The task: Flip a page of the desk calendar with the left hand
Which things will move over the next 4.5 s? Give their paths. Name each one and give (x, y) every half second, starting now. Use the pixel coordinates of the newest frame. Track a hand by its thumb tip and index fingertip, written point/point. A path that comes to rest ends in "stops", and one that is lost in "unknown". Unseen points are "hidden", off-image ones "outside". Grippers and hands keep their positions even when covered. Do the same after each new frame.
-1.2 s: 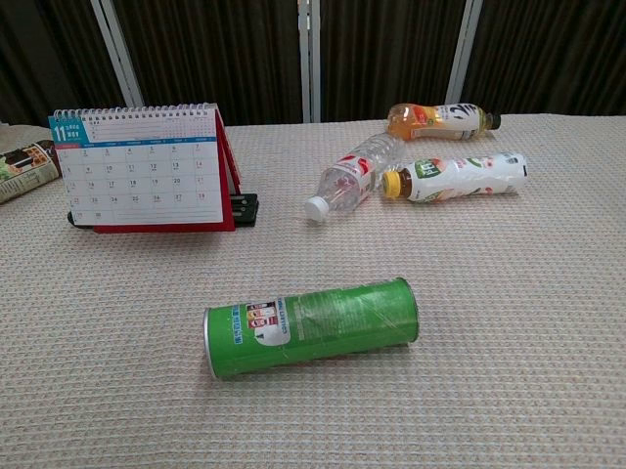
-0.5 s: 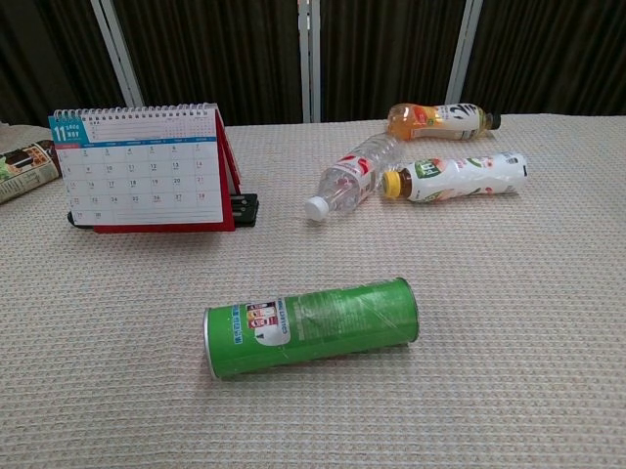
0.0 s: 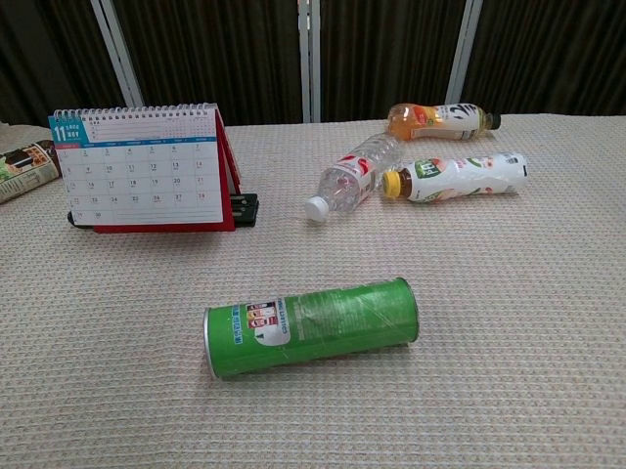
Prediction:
red spiral-bound desk calendar: (147, 168) (147, 168) (147, 168) (148, 168) (154, 167) (160, 165) (163, 164) (159, 165) stops
left robot hand: outside (64, 206)/(32, 260) (76, 211)/(50, 260) (97, 204)/(77, 251) (119, 196)/(97, 236) (129, 187)/(104, 206) (115, 167)/(95, 168) (106, 105)/(86, 133) (94, 43)/(78, 121) (81, 42)/(69, 133)

